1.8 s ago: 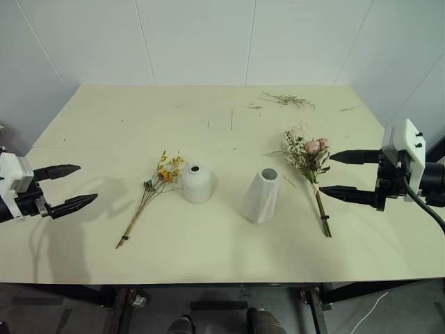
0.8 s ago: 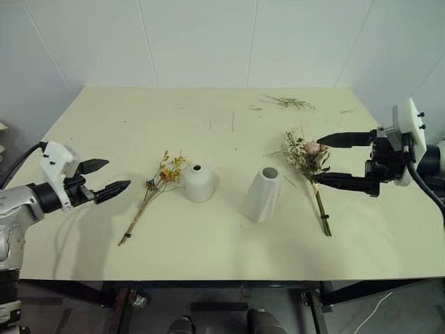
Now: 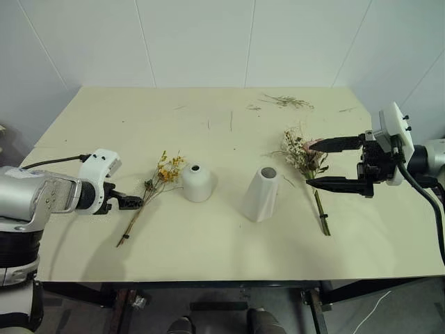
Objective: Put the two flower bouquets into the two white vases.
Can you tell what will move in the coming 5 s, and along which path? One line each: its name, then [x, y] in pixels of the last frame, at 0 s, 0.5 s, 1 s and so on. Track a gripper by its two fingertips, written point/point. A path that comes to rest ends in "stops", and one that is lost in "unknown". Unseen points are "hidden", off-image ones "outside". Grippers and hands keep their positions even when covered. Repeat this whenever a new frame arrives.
yellow flower bouquet: [154, 189] [154, 189] [154, 189] [154, 160] [159, 88] [169, 57] [182, 65] [193, 77] [197, 88] [200, 100] [212, 112]
left gripper: [122, 192]/[143, 202] [130, 195]/[148, 205] [139, 199]/[153, 207] [143, 179]/[148, 182] [159, 119]/[163, 121] [180, 96]/[184, 98] [194, 107]/[198, 110] [200, 119]/[204, 122] [201, 127]/[205, 130] [204, 136]/[208, 139] [202, 141]/[208, 149]
right gripper: [308, 147]/[305, 182] [309, 141]/[307, 176] [311, 135]/[309, 171] [315, 134]/[312, 169] [317, 137]/[312, 173] [314, 143]/[307, 181] [311, 149]/[304, 188] stops

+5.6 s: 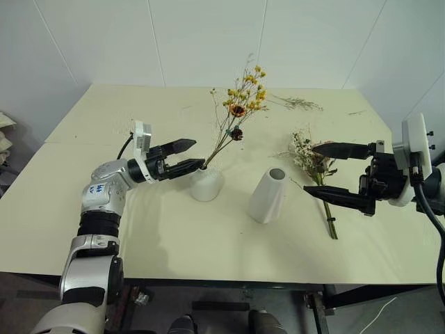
pink rose and white flower bouquet: [316, 171] [316, 171] [316, 171] [314, 170] [310, 169] [307, 170] [320, 139] [310, 103] [292, 69] [280, 62] [272, 76]
left gripper: [197, 141]/[206, 161] [189, 137]/[197, 160] [163, 116]/[172, 143] [154, 134]/[157, 166] [152, 164]/[145, 200] [148, 164]/[142, 203] [151, 158]/[145, 197] [152, 153]/[145, 192] [152, 149]/[144, 188] [141, 145]/[133, 185] [131, 147]/[125, 186]
right gripper: [311, 149]/[303, 188] [311, 155]/[302, 192] [324, 169]/[309, 198] [326, 177]/[309, 197] [323, 183]/[306, 194] [321, 185]/[312, 191] [330, 164]/[324, 167] [310, 137]/[305, 141] [283, 110]/[277, 116] [269, 108]/[263, 115] [264, 126]/[258, 132]

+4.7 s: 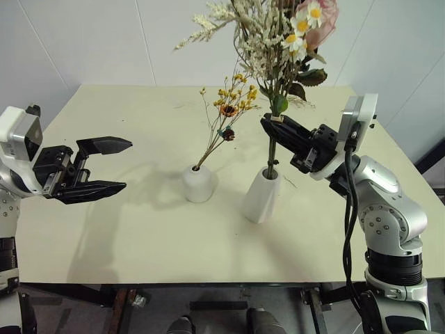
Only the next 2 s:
pink rose and white flower bouquet: [276, 66] [269, 82] [266, 92] [262, 119] [264, 127]
left gripper: [133, 144]/[127, 184] [130, 148]/[124, 188] [121, 157]/[117, 200] [121, 155]/[118, 197] [128, 151]/[127, 189]
right gripper: [266, 114]/[261, 120] [262, 134]/[257, 139] [261, 142]/[257, 147] [272, 152]/[255, 169] [299, 161]/[284, 189]

